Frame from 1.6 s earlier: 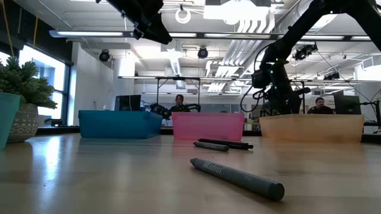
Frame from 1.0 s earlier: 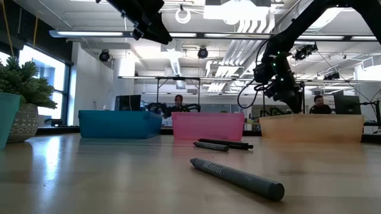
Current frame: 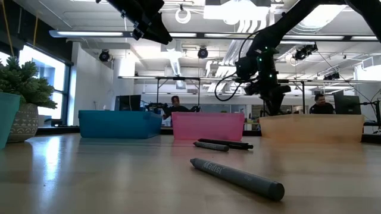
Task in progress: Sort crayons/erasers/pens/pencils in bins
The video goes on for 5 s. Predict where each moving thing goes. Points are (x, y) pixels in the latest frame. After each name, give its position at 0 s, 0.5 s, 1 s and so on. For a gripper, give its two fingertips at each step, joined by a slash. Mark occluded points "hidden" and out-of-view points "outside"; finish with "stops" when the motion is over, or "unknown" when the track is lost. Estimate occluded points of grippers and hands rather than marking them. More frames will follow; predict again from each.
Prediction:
wooden pencil: hidden hidden hidden hidden hidden (304, 116) (306, 110) (287, 110) hidden hidden hidden
robot's right gripper: (276, 116)/(273, 115) (280, 117)/(276, 117) (283, 127)/(280, 126) (285, 133)/(282, 133) (286, 133)/(285, 132) (287, 129)/(287, 129) (292, 121)/(292, 121) (283, 108)/(283, 108) (279, 114)/(279, 114) (286, 129)/(286, 129) (283, 126)/(289, 124)

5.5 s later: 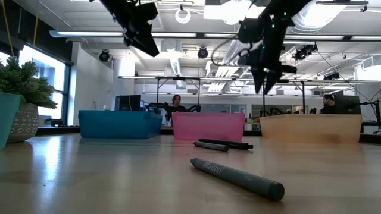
robot's left gripper: (155, 55)/(158, 53) (152, 58)/(154, 54) (149, 57)/(151, 53) (147, 53)/(149, 48) (145, 47)/(147, 41) (143, 45)/(145, 38) (143, 44)/(144, 37) (143, 44)/(144, 37) (143, 44)/(144, 37) (135, 48)/(136, 41) (112, 50)/(111, 44)
robot's right gripper: (258, 95)/(265, 96) (246, 83)/(253, 85) (267, 77)/(274, 80) (333, 93)/(340, 95) outside outside outside outside outside outside outside

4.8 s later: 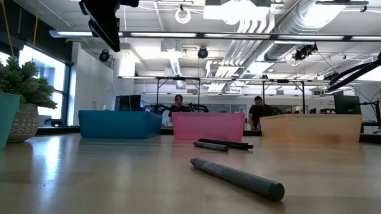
dark gray crayon: hidden hidden hidden (324, 114) (259, 89) (223, 76) (215, 94) (213, 112) hidden hidden hidden
robot's left gripper: (118, 51)/(117, 45) (100, 52)/(97, 46) (98, 68)/(96, 64) (97, 68)/(94, 64) (104, 68)/(102, 64) (147, 58)/(147, 53) (164, 54)/(165, 52) (165, 58)/(167, 55) (170, 53)/(171, 49) (155, 66)/(158, 61) (150, 63)/(153, 56)
robot's right gripper: outside outside (377, 134)/(377, 134) (319, 116)/(319, 116) (256, 90)/(256, 90) (213, 72)/(213, 72) (211, 94)/(211, 94) (212, 114)/(212, 114) (211, 104)/(218, 107) (216, 70)/(222, 76) (275, 78)/(274, 84)

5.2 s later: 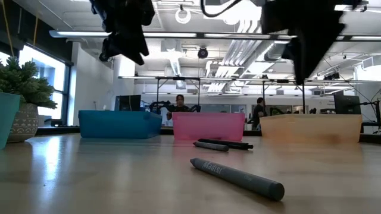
pink eraser: hidden hidden hidden hidden hidden hidden hidden hidden (325, 52) (242, 19) (207, 26)
robot's left gripper: (144, 63)/(148, 56) (115, 70)/(119, 64) (113, 68)/(118, 62) (113, 68)/(118, 62) (113, 67)/(118, 62) (112, 68)/(116, 62) (92, 69)/(92, 64) (82, 60)/(78, 52) (111, 31)/(106, 13) (129, 9)/outside (156, 11)/outside
robot's right gripper: (304, 78)/(298, 84) outside outside outside outside outside outside outside (322, 44)/(320, 53) (236, 13)/(238, 22) (197, 19)/(200, 26)

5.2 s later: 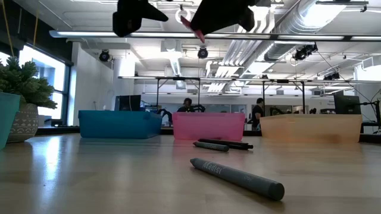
pink eraser: (193, 29) (186, 39) (182, 41) (180, 42) (176, 48) (165, 63) (144, 84) (132, 92) (129, 94) hidden hidden
robot's left gripper: (166, 18)/(169, 1) (172, 35)/(178, 21) (176, 45)/(182, 33) (179, 46)/(182, 39) (181, 43)/(182, 42) (169, 63)/(169, 63) (147, 83)/(147, 82) (130, 91)/(130, 91) (127, 93)/(132, 92) (123, 88)/(129, 86) (126, 70)/(130, 66)
robot's right gripper: (193, 30)/(195, 34) (187, 44)/(189, 45) (181, 43)/(184, 44) (180, 43)/(182, 44) (180, 44)/(183, 45) (182, 39)/(188, 42) (196, 48)/(201, 50) (201, 59)/(204, 61) (202, 62)/(205, 63) (203, 61)/(208, 66) (209, 63)/(218, 70)

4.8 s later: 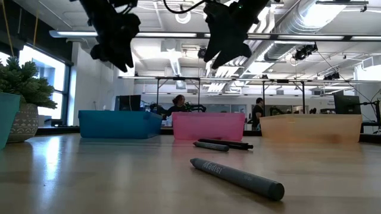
gray crayon: (211, 146) (211, 146) (211, 146) (211, 146) (211, 146) (211, 146) (211, 146) (212, 146) (215, 146) (215, 143) (210, 127)
robot's left gripper: (126, 73)/(131, 69) (119, 62)/(122, 55) (101, 34)/(100, 21) (97, 22)/(95, 7) (86, 44)/(85, 35) (84, 46)/(84, 37) (85, 46)/(85, 37) (86, 46)/(86, 38) (68, 38)/(65, 24) (62, 34)/(56, 20) (63, 34)/(57, 20)
robot's right gripper: (206, 62)/(213, 68) (210, 57)/(221, 67) (203, 37)/(215, 51) (192, 2)/(203, 16) (195, 56)/(210, 67) (199, 102)/(218, 108) (204, 141)/(223, 142) (217, 152)/(226, 152) (223, 152)/(224, 152) (224, 148)/(224, 148) (217, 129)/(217, 129)

